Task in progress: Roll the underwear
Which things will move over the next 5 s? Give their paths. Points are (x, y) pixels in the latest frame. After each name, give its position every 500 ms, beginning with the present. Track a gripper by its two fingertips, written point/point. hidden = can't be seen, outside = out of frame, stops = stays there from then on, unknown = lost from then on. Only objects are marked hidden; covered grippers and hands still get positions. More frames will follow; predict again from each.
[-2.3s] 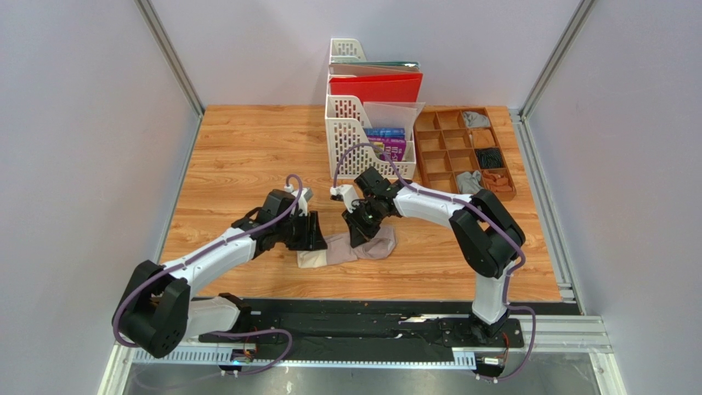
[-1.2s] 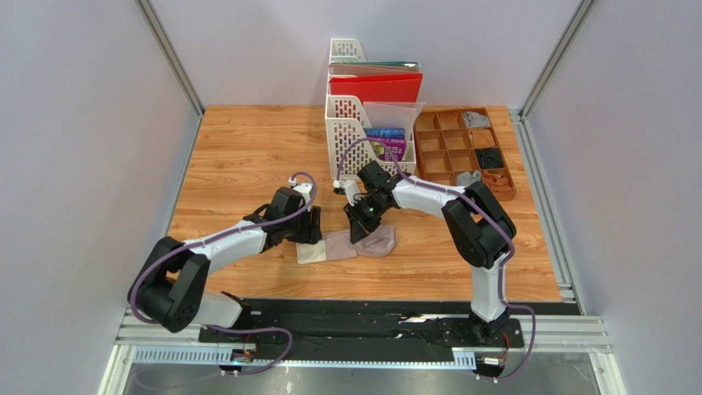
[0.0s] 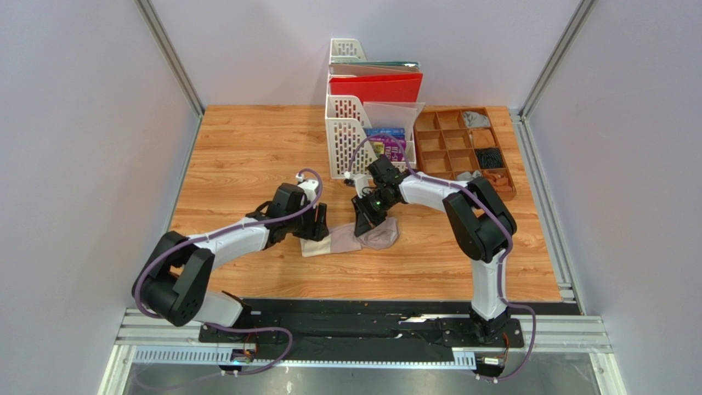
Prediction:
robot's left gripper: (312, 228)/(328, 232) (312, 229)/(328, 234) (313, 231)/(326, 235) (321, 235)/(321, 235) (321, 247)/(321, 247) (321, 249)/(321, 249) (321, 249)/(321, 249) (321, 250)/(321, 250) (321, 252)/(321, 252) (321, 252)/(321, 252) (328, 258)/(328, 258)
robot's right gripper: (358, 234)/(358, 234) (358, 234)/(358, 234) (357, 234)/(357, 234) (357, 232)/(357, 232) (361, 221)/(369, 216) (381, 230)/(390, 224) (376, 236)/(385, 230) (378, 229)/(378, 229) (380, 224)/(380, 223) (381, 217)/(389, 211) (358, 261)/(365, 252)

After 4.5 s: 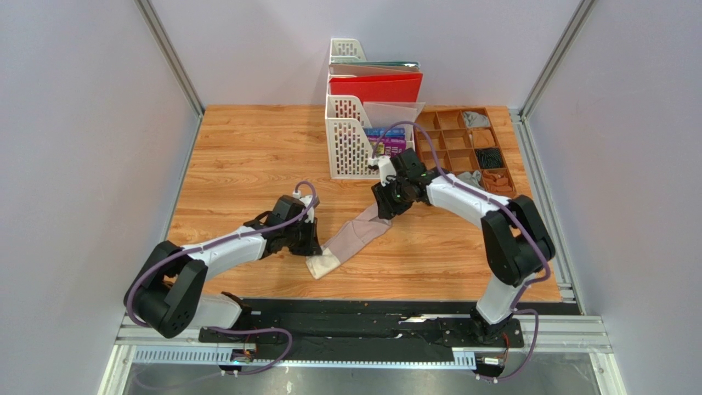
mauve underwear with cream waistband: (353, 237) (356, 242) (364, 243) (368, 241) stops
robot's left gripper: (321, 252)/(321, 252) (328, 258)/(328, 258) (337, 262)/(337, 262) (340, 261)/(340, 261) (340, 261)/(340, 261) (342, 261)/(342, 261) (340, 261)/(340, 261) (332, 257)/(340, 257) (323, 262)/(333, 262) (329, 268)/(338, 268) (326, 268)/(340, 266)
robot's right gripper: (381, 217)/(389, 211) (358, 261)/(365, 252) (341, 287)/(347, 275) (340, 294)/(345, 283) (338, 290)/(342, 280) (336, 289)/(339, 282) (337, 283)/(337, 283) (339, 284)/(339, 284) stops

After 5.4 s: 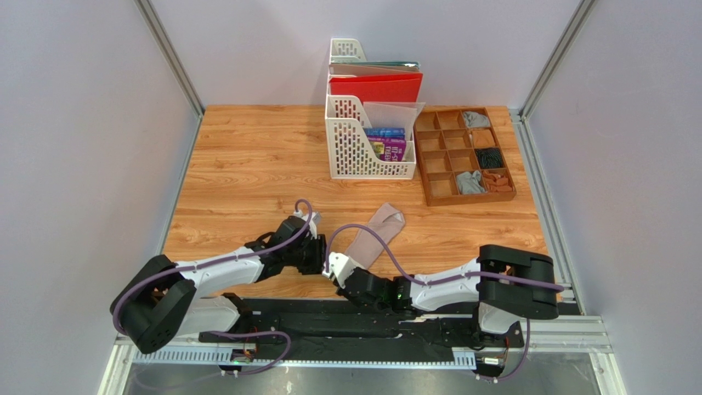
robot's left gripper: (330, 270)/(337, 270) (337, 274)/(337, 274) (344, 259)/(344, 259) (343, 258)/(343, 258) (345, 251)/(345, 251) (343, 250)/(343, 250) (341, 250)/(341, 250) (330, 249)/(339, 243) (312, 243)/(324, 236) (320, 254)/(332, 251) (328, 251)/(340, 249)
robot's right gripper: (342, 284)/(343, 284) (347, 284)/(348, 283) (347, 279)/(357, 264) (340, 283)/(361, 258) (333, 272)/(357, 254) (349, 264)/(358, 258) (354, 262)/(355, 262) (350, 264)/(351, 264) (356, 252)/(356, 252) (360, 249)/(360, 249) (363, 250)/(363, 249)

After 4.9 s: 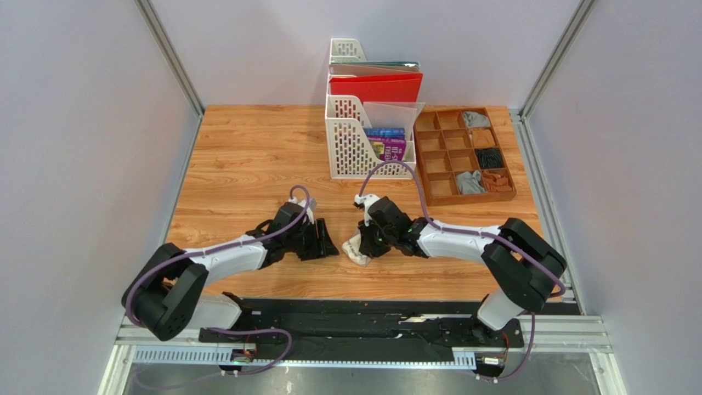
robot's left gripper: (326, 255)/(338, 252) (337, 245)/(348, 245) (343, 243)/(354, 245) (350, 246)/(350, 246) (350, 247)/(350, 247) (352, 251)/(352, 251) (350, 250)/(351, 250) (346, 246)/(353, 247) (352, 249)/(358, 249) (358, 251)/(358, 251) (360, 254)/(360, 254)
robot's right gripper: (363, 250)/(363, 250) (364, 249)/(364, 248) (365, 248)/(365, 248) (363, 248)/(367, 246) (368, 237)/(378, 232) (358, 248)/(363, 246) (361, 254)/(366, 252) (365, 249)/(369, 248) (366, 250)/(372, 249) (366, 248)/(377, 244) (368, 255)/(372, 254)

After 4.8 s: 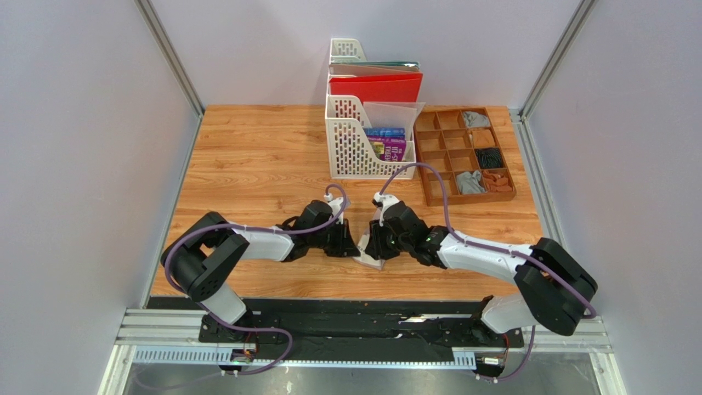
mauve underwear with cream waistband: (377, 239) (378, 240) (379, 240) (380, 238) (379, 237) (376, 240) (373, 241) (368, 242) (361, 244) (355, 244) (353, 248)
robot's left gripper: (360, 253)/(360, 253) (357, 254)/(361, 254) (357, 254)/(362, 255) (364, 256)/(364, 256) (359, 256)/(359, 256) (352, 261)/(352, 261) (353, 257)/(353, 257) (353, 258)/(354, 258) (321, 238)/(338, 235) (295, 239)/(313, 235) (295, 244)/(312, 241)
robot's right gripper: (367, 252)/(372, 250) (371, 258)/(375, 257) (374, 258)/(378, 257) (370, 259)/(381, 255) (359, 274)/(371, 261) (354, 275)/(365, 261) (353, 278)/(365, 264) (361, 268)/(364, 265) (342, 268)/(344, 266) stops

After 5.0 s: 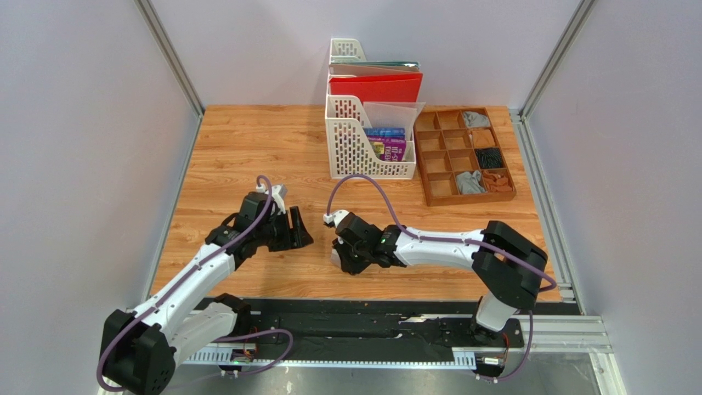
mauve underwear with cream waistband: (353, 248) (354, 244) (355, 244) (356, 243) (357, 242) (358, 240) (358, 236) (358, 233) (358, 232) (357, 229) (356, 222)
robot's left gripper: (294, 243)/(312, 240) (307, 243)/(322, 243) (324, 231)/(335, 235) (333, 236)/(342, 241) (338, 242)/(345, 246) (346, 245)/(346, 245) (344, 240)/(344, 240) (346, 239)/(346, 239) (348, 238)/(348, 238) (342, 236)/(350, 236) (331, 231)/(341, 232)
robot's right gripper: (346, 267)/(347, 266) (348, 258)/(350, 257) (350, 258)/(351, 258) (350, 255)/(351, 254) (348, 254)/(349, 254) (346, 256)/(352, 255) (351, 246)/(360, 242) (354, 249)/(364, 244) (356, 244)/(363, 240) (359, 239)/(359, 239) (359, 231)/(360, 231)

